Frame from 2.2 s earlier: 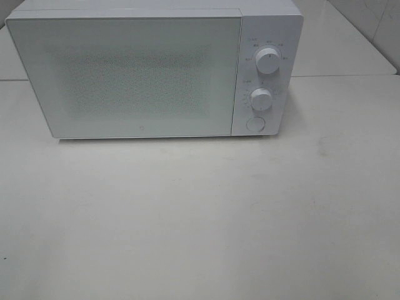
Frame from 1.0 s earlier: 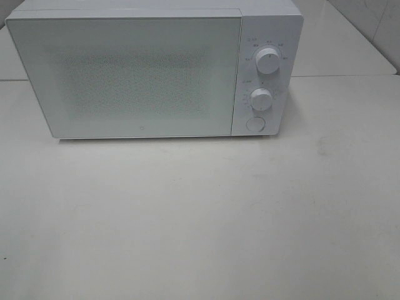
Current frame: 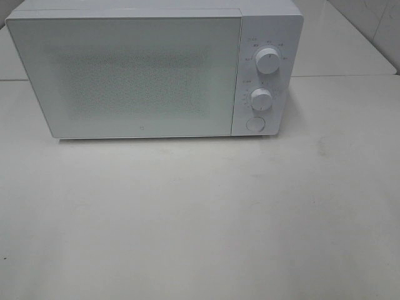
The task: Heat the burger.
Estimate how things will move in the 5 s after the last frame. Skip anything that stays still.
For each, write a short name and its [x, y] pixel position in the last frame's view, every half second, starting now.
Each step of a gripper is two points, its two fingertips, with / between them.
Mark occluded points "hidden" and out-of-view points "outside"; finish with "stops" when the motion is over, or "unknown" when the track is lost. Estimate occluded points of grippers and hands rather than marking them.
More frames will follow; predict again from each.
black robot gripper: outside outside [381, 51]/[386, 51] [359, 59]/[364, 59] [317, 90]/[322, 90] [272, 123]/[277, 123] [260, 124]/[265, 125] [271, 125]/[274, 128] [274, 133]/[274, 137] [262, 140]/[262, 144] [254, 129]/[254, 133]

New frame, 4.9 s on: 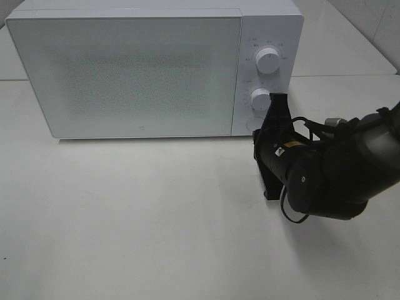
white microwave door: [132, 77] [132, 77] [132, 77] [132, 77] [114, 96] [89, 122] [66, 141] [62, 144] stops
black robot gripper: [255, 131]/[255, 136] [252, 122]/[252, 127] [251, 122]/[251, 126] [253, 121]/[253, 126] [253, 121]/[253, 125] [252, 121]/[252, 125] [252, 119]/[252, 124] [254, 122]/[254, 126] [262, 139]/[261, 143] [272, 158]/[274, 161] [279, 167]/[284, 166]

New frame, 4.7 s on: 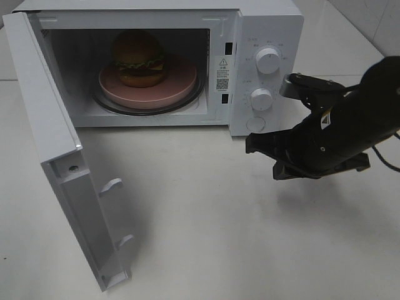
black robot gripper: [277, 167]/[281, 170] [281, 166]/[287, 163] [285, 164]/[294, 156] [276, 158]/[296, 146] [246, 143]/[264, 128] [214, 132]/[225, 111] [182, 121]/[187, 94] [164, 119]/[166, 90] [154, 119]/[157, 91] [150, 116]/[152, 95] [150, 113]/[152, 102]

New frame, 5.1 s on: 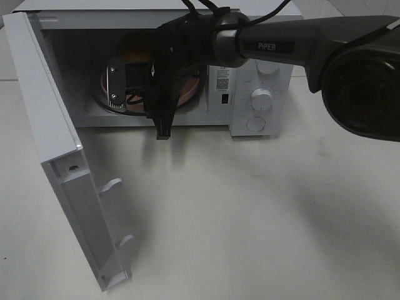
pink plate: [151, 84] [153, 82] [155, 82] [156, 82] [154, 83] [150, 83] [157, 90] [167, 98] [185, 104] [208, 107] [246, 113]
burger: [142, 61] [145, 60] [148, 61] [147, 61] [144, 60] [141, 59] [146, 63] [153, 69] [170, 71] [193, 70] [229, 74]
black robot gripper: [151, 112]/[152, 104] [153, 110]/[154, 104] [156, 110]/[157, 104] [160, 110]/[161, 104] [164, 110]/[165, 104] [168, 110]/[169, 104] [183, 116]/[183, 110] [199, 124]/[200, 118] [223, 129]/[224, 122] [252, 131]/[253, 125] [298, 138]/[299, 131]

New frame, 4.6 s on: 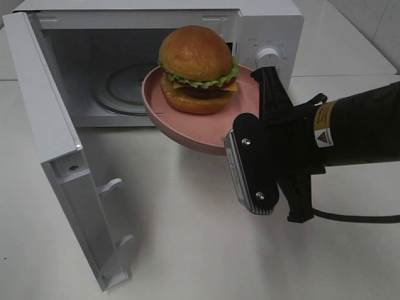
pink plate: [212, 107] [255, 115] [297, 122] [347, 119] [380, 121] [393, 119] hidden hidden hidden hidden hidden
burger: [198, 70] [237, 75] [277, 81] [335, 78] [381, 84] hidden hidden hidden hidden hidden hidden
black robot gripper: [258, 132]/[259, 126] [308, 139]/[309, 133] [358, 147]/[359, 140] outside outside outside outside outside outside outside [398, 212]/[397, 203]

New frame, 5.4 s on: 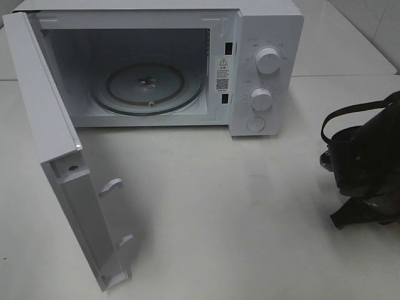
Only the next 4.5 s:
pink plate: [399, 219] [398, 214] [395, 201] [394, 193] stops
black robot gripper: [393, 216]/[394, 207] [379, 218]/[388, 195] [363, 210]/[378, 182] [366, 202]/[379, 173] outside outside outside outside outside outside

